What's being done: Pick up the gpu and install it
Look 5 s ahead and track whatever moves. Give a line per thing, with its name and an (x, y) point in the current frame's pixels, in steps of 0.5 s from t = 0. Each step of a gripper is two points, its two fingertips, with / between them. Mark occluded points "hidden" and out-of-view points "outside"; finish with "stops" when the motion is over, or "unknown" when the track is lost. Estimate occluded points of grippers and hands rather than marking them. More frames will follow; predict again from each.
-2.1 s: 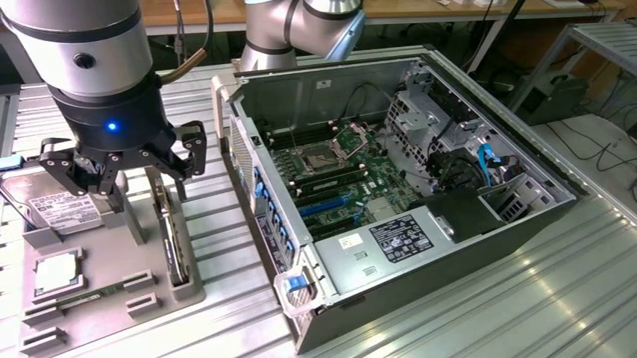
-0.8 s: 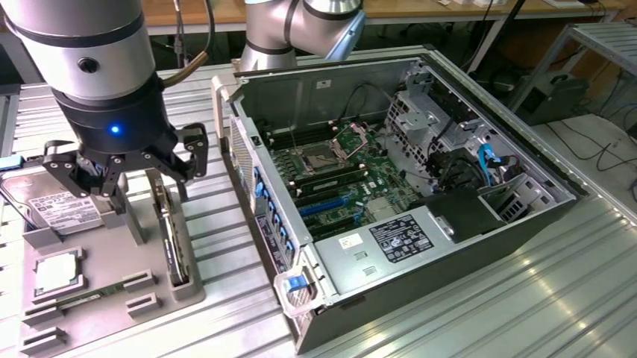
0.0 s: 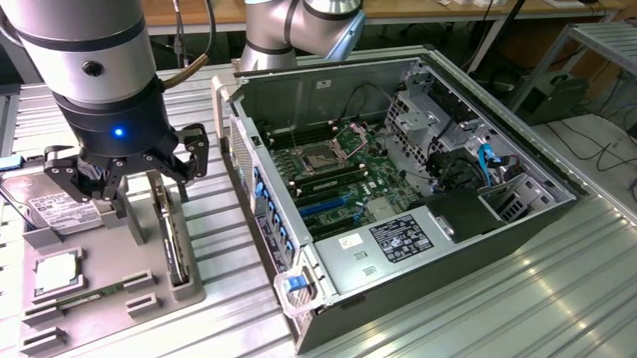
gripper: (182, 197)/(126, 211) (182, 198)/(126, 212) (182, 199)/(127, 213) (182, 200)/(127, 214) (182, 201)/(127, 215) (183, 202)/(128, 216) (183, 203)/(128, 217) (184, 205)/(129, 220) (184, 207)/(129, 221) stops

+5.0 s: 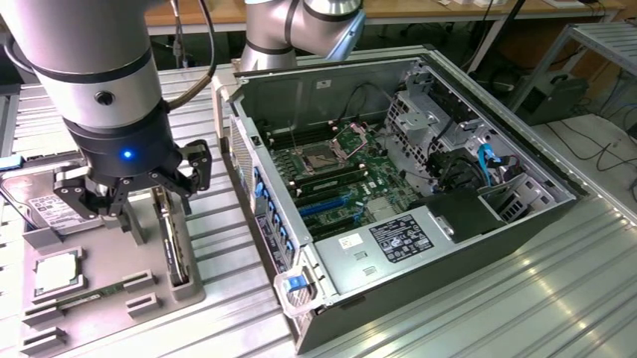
gripper: (185, 210)/(131, 225) (185, 211)/(131, 226) (185, 212)/(132, 227) (186, 213)/(132, 228) (186, 214)/(132, 229) (186, 215)/(133, 230) (186, 216)/(133, 231) (188, 219)/(136, 235) (190, 225)/(138, 243) (191, 229)/(140, 247) (191, 230)/(140, 249)

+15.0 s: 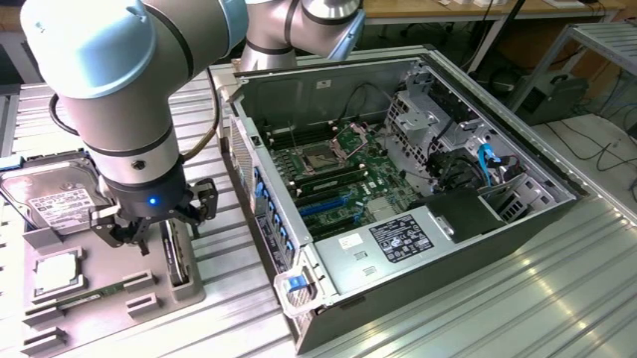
gripper: (194, 234)/(149, 249) (191, 236)/(153, 248) (187, 238)/(157, 247) (184, 239)/(160, 247) stops

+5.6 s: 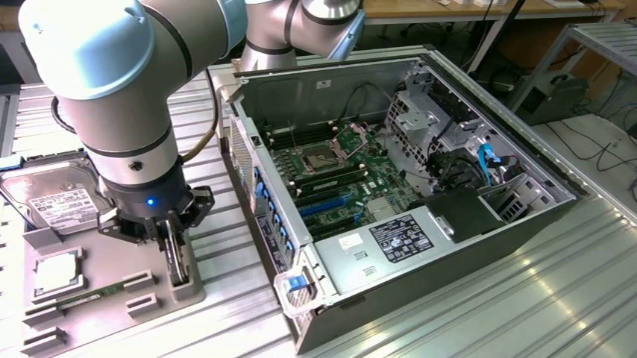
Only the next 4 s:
graphics card: (168, 230) (168, 230) (168, 229) (167, 228) (166, 226) (166, 224) (165, 222) stops
gripper: (179, 241)/(165, 245) (179, 241)/(165, 245) (179, 241)/(165, 245) (178, 238)/(164, 242) (177, 236)/(163, 240) (176, 234)/(162, 238) (176, 232)/(162, 236) stops

